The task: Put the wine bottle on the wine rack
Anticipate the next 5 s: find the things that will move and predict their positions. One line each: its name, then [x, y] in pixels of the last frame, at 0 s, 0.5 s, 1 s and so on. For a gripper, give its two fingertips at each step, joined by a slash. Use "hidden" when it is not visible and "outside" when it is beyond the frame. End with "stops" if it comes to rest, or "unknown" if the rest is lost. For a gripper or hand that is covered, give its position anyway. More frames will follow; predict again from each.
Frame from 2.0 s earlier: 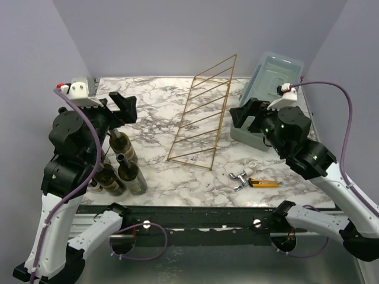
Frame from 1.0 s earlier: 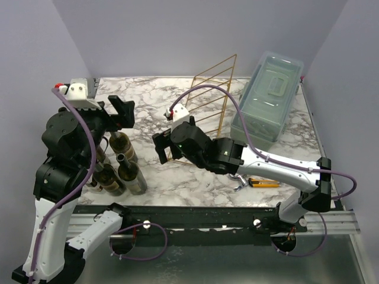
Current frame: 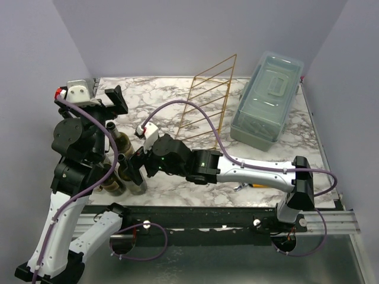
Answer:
green wine bottle with white label: [131, 176] [131, 176] [131, 176] [134, 173] [136, 171] [143, 159] [164, 116] [179, 70] [201, 55] [215, 56] [216, 59]
robot's left gripper: [89, 89]/[119, 85] [76, 91]/[108, 86] [72, 96]/[104, 91] [74, 98]/[106, 93] [85, 99]/[114, 94] [65, 97]/[95, 88] [64, 98]/[94, 89] [76, 101]/[105, 94] [85, 100]/[113, 93] [97, 95]/[124, 90] [97, 92]/[125, 87]
robot's right gripper: [124, 172]/[142, 156] [117, 170]/[135, 153] [112, 166]/[126, 153] [118, 162]/[124, 156] [125, 159]/[131, 154] [132, 140]/[138, 135] [162, 89]/[168, 87] [185, 38]/[192, 39] [212, 26]/[218, 28] [227, 29]/[232, 32] [228, 35]/[233, 37]

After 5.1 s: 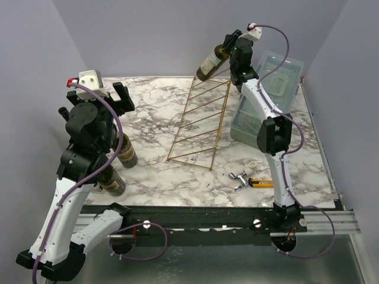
green wine bottle with white label: [216, 60] [212, 65] [210, 69] [208, 70] [208, 71] [208, 71] [209, 71] [212, 71] stops
robot's left gripper: [97, 92]/[125, 87] [98, 93]/[126, 88] [99, 93]/[127, 89] [99, 93]/[127, 89] [99, 94]/[126, 90] [99, 95]/[126, 90] [100, 96]/[127, 91] [101, 98]/[128, 93] [108, 104]/[134, 99] [106, 111]/[133, 105] [101, 117]/[128, 109]
robot's right gripper: [228, 36]/[232, 39] [224, 42]/[229, 44] [219, 47]/[224, 49] [218, 48]/[222, 50] [216, 45]/[224, 50] [215, 46]/[226, 51] [216, 45]/[230, 51] [223, 34]/[240, 41] [229, 44]/[248, 51] [193, 74]/[212, 76] [164, 106]/[182, 102]

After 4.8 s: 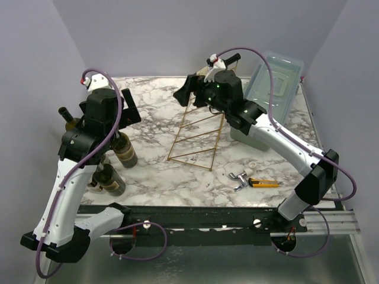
wine bottle with brown and gold label: [122, 147] [122, 147] [122, 147] [122, 147] [122, 147] [122, 147] [122, 147] [122, 147] [122, 147] [125, 149] [136, 138]
robot's left gripper: [108, 117]/[133, 109] [97, 107]/[125, 102] [102, 93]/[131, 89] [98, 99]/[127, 97] [88, 102]/[117, 97] [83, 107]/[112, 99] [81, 109]/[109, 101] [82, 113]/[110, 104] [79, 114]/[107, 105] stops
robot's right gripper: [174, 95]/[192, 93] [156, 113]/[174, 109] [141, 128]/[157, 122] [130, 142]/[144, 131] [112, 140]/[126, 129] [103, 139]/[120, 127] [104, 137]/[121, 127] [106, 135]/[121, 125] [108, 134]/[117, 128] [115, 131]/[120, 128] [129, 120]/[134, 117]

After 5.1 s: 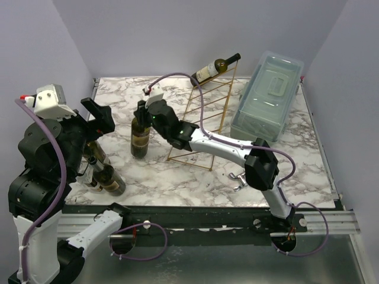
wine bottle with brown and gold label: [140, 134] [168, 96] [194, 73] [198, 76] [199, 76] [202, 78] [202, 79] [203, 80] [207, 83] stops
robot's left gripper: [80, 115]/[109, 106] [83, 113]/[112, 106] [85, 115]/[113, 108] [86, 115]/[113, 108] [86, 116]/[114, 109] stops
robot's right gripper: [136, 111]/[142, 110] [171, 74]/[177, 74] [201, 53]/[206, 55] [207, 56]/[212, 58] [208, 57]/[213, 59] [213, 59]/[218, 61] [213, 62]/[217, 64] [214, 63]/[219, 66] [210, 62]/[222, 68] [212, 58]/[228, 65] [215, 56]/[233, 63]

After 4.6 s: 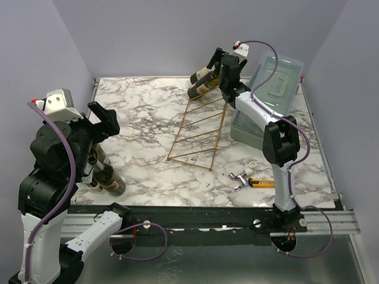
dark wine bottle with brown label: [108, 177] [108, 177] [108, 177] [108, 177] [108, 177] [108, 177] [108, 177] [108, 177] [108, 177] [108, 176] [117, 161]
robot's left gripper: [87, 118]/[114, 110] [88, 119]/[115, 111] [89, 120]/[115, 112] [88, 123]/[114, 114] [68, 125]/[98, 117] [62, 128]/[93, 119] [53, 129]/[85, 120] stops
robot's right gripper: [213, 58]/[229, 65] [215, 56]/[234, 63] [219, 54]/[238, 60] [215, 60]/[235, 65] [152, 116]/[169, 107] [108, 154]/[122, 135] [91, 167]/[105, 147] [87, 171]/[102, 151] [88, 170]/[101, 153] [90, 168]/[97, 159] [98, 160]/[102, 154]

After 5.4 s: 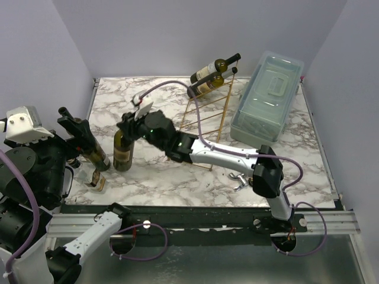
dark wine bottle with brown label: [124, 147] [155, 111] [185, 85] [197, 82] [196, 86] [195, 89] [196, 94] [197, 94] [199, 95] stops
robot's left gripper: [55, 130]/[86, 120] [59, 130]/[89, 120] [62, 127]/[92, 117] [65, 124]/[95, 114] [68, 123]/[98, 114] [69, 123]/[99, 114] [70, 123]/[99, 114] stops
robot's right gripper: [119, 123]/[124, 120] [161, 80]/[167, 80] [194, 64]/[200, 65] [207, 61]/[213, 62] [207, 66]/[213, 67] [206, 69]/[212, 71] [206, 74]/[211, 76] [206, 74]/[212, 77] [203, 72]/[215, 77] [204, 72]/[220, 78] [208, 71]/[227, 77]

